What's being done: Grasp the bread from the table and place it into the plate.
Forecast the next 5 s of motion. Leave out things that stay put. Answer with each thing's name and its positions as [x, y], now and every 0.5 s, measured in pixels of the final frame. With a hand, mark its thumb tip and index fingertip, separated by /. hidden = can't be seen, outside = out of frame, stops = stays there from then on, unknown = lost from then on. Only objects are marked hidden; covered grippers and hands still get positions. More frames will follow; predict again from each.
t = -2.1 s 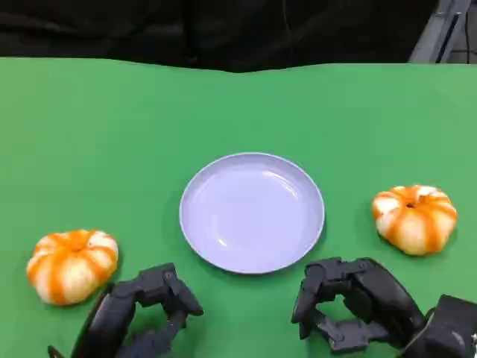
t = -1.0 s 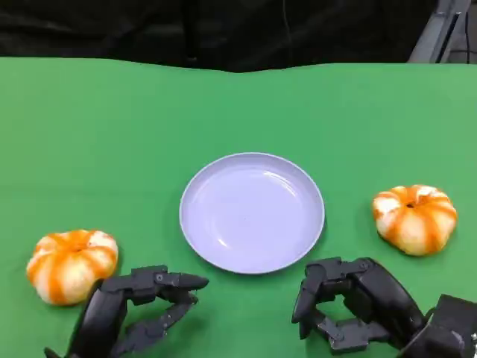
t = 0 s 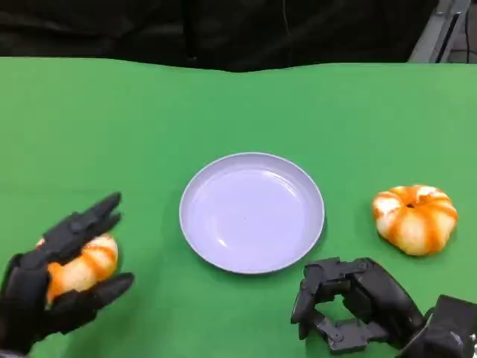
orange-striped round bread: [72, 266] [72, 266] [72, 266] [73, 266] [74, 265] [76, 260] [80, 257] [83, 255] [81, 252] [79, 249] [101, 226]
left robot hand: [133, 277]/[120, 194] [109, 283]/[91, 196] [104, 301]/[89, 217] [100, 309]/[85, 229] [95, 304]/[80, 227] [87, 298]/[78, 227] [84, 289]/[87, 227] [85, 287]/[93, 227] [86, 286]/[89, 233] [86, 285]/[83, 239] [108, 266]/[106, 216]

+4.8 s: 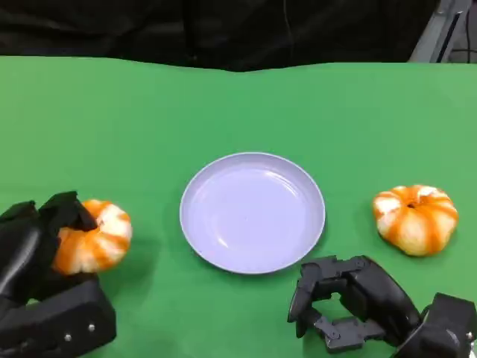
orange-striped round bread: [91, 236] [116, 210] [149, 195] [190, 185] [202, 181] [223, 185] [241, 193] [248, 203] [255, 202] [266, 184] [271, 175]
left robot hand: [97, 276]/[95, 227] [123, 251]/[122, 201] [153, 236]/[155, 187] [193, 225]/[197, 178] [204, 220]/[210, 174] [223, 218]/[231, 178] [240, 219]/[249, 185] [247, 225]/[257, 195] [254, 227]/[265, 193] [265, 217]/[272, 170] [269, 201]/[275, 158]

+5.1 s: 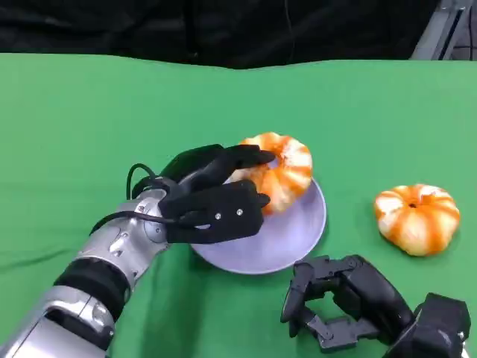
orange-striped round bread: [271, 174] [268, 183] [265, 185] [257, 190] stops
left robot hand: [269, 198]/[275, 157] [267, 195]/[271, 177] [260, 190]/[266, 170] [241, 189]/[249, 161] [223, 208]/[230, 168] [189, 215]/[199, 168] [183, 246]/[194, 196] [190, 278]/[204, 230] [199, 289]/[214, 247] [197, 298]/[214, 264] [187, 307]/[210, 290]
right robot hand: [299, 312]/[282, 321] [299, 312]/[282, 321] [298, 311]/[281, 320] [297, 312]/[280, 321] [297, 312]/[280, 321] [298, 312]/[281, 322] [299, 312]/[281, 321] [306, 303]/[290, 311] [322, 292]/[307, 298] [331, 291]/[317, 295] [332, 292]/[318, 296]

